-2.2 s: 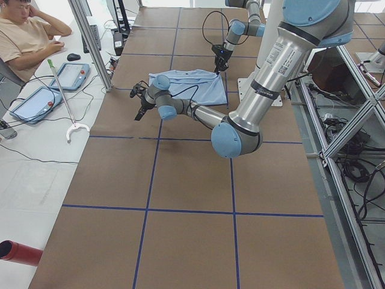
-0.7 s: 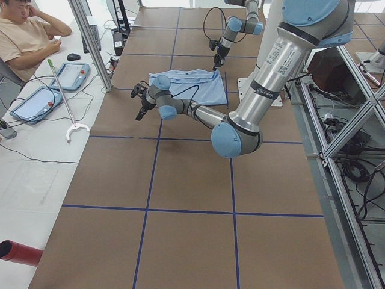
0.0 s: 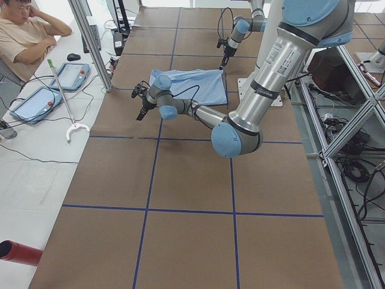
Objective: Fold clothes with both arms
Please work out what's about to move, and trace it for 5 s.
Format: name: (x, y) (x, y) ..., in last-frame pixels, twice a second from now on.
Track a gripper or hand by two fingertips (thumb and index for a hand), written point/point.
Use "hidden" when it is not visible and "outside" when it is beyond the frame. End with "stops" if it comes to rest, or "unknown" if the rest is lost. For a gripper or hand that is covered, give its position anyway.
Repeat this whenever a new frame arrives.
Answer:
hand on the right: (51, 37)/(55, 41) (55, 39)/(59, 42) (59, 41)/(63, 44) (61, 42)/(65, 45) (61, 42)/(66, 45) (61, 42)/(66, 46) stops
robot's left gripper: (139, 119)/(145, 109) (139, 119)/(146, 108) (144, 115)/(150, 103) (177, 107)/(180, 94) (211, 106)/(210, 93) (228, 108)/(225, 100) (228, 104)/(226, 96) (225, 104)/(223, 96) stops
robot's right gripper: (221, 70)/(221, 70) (224, 72)/(225, 72) (219, 69)/(220, 67) (213, 63)/(215, 61) (206, 60)/(210, 59) (203, 60)/(208, 58) stops

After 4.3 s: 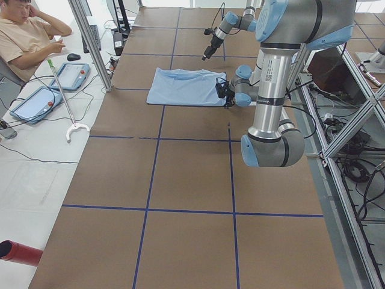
light blue shirt: (187, 88) (187, 88) (187, 88) (187, 88) (187, 88) (187, 88) (187, 88) (187, 88) (189, 87) (192, 86) (195, 85)
robot's left gripper: (225, 106)/(223, 98) (225, 105)/(223, 98) (223, 101)/(223, 101) (223, 100)/(223, 100) (223, 99)/(223, 99) (223, 99)/(223, 99) (223, 99)/(223, 99) (223, 99)/(223, 99) (223, 99)/(223, 99) (225, 89)/(224, 89) (232, 74)/(232, 73)
robot's right gripper: (203, 61)/(208, 59) (203, 61)/(208, 59) (203, 61)/(208, 60) (206, 67)/(212, 65) (213, 74)/(219, 70) (216, 78)/(223, 73) (217, 79)/(223, 75) (215, 79)/(220, 76) (217, 78)/(217, 78) (216, 74)/(216, 74) (223, 58)/(223, 57)

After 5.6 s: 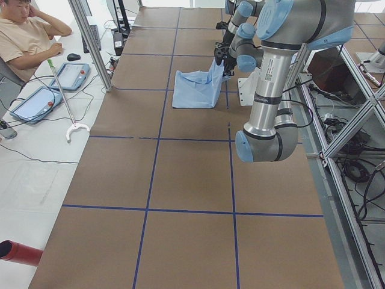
light blue shirt: (199, 87) (195, 89) (193, 90) (192, 90) stops
robot's left gripper: (221, 76)/(220, 76) (203, 82)/(203, 82) (189, 92)/(189, 91) (184, 98)/(184, 98) (184, 99)/(184, 98) (183, 98)/(183, 97) (180, 99)/(181, 90) stops
robot's right gripper: (215, 60)/(216, 59) (199, 66)/(200, 66) (188, 73)/(189, 73) (183, 77)/(184, 77) (181, 76)/(181, 76) (179, 75)/(180, 75) (179, 76)/(185, 72) (191, 84)/(193, 76) (193, 85)/(193, 76) (189, 85)/(189, 76) (179, 82)/(180, 72)

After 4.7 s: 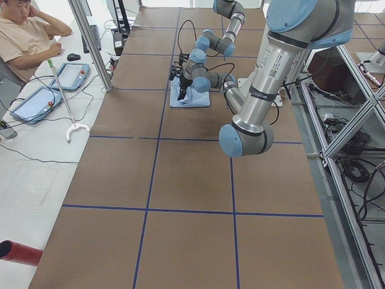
robot's left gripper: (179, 99)/(181, 88) (179, 99)/(181, 87) (180, 101)/(181, 89) (189, 106)/(190, 95) (191, 108)/(192, 97) (186, 109)/(187, 99) (169, 111)/(170, 101) (153, 111)/(155, 101) (153, 108)/(157, 98) stops
robot's right gripper: (187, 84)/(187, 75) (172, 80)/(173, 70) (155, 68)/(157, 59) (152, 65)/(155, 57) (153, 65)/(156, 57) (153, 65)/(156, 58) (153, 66)/(156, 58) (156, 67)/(158, 59) (173, 76)/(173, 69) (185, 85)/(184, 76) (188, 87)/(187, 77)

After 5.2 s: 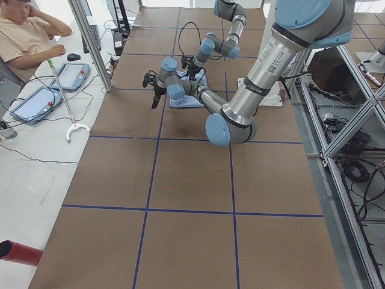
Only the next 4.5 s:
robot's left gripper: (153, 108)/(157, 97) (153, 108)/(157, 97) (153, 108)/(157, 97) (158, 107)/(162, 96) (178, 104)/(182, 94) (183, 109)/(186, 99) (173, 113)/(175, 104) (159, 114)/(162, 104) (159, 103)/(163, 92) (158, 100)/(165, 90)
robot's right gripper: (188, 87)/(187, 77) (180, 84)/(180, 75) (161, 80)/(162, 70) (151, 72)/(153, 64) (150, 72)/(152, 63) (150, 72)/(152, 63) (150, 71)/(153, 63) (151, 72)/(153, 63) (155, 61)/(157, 54) (165, 26)/(164, 19)

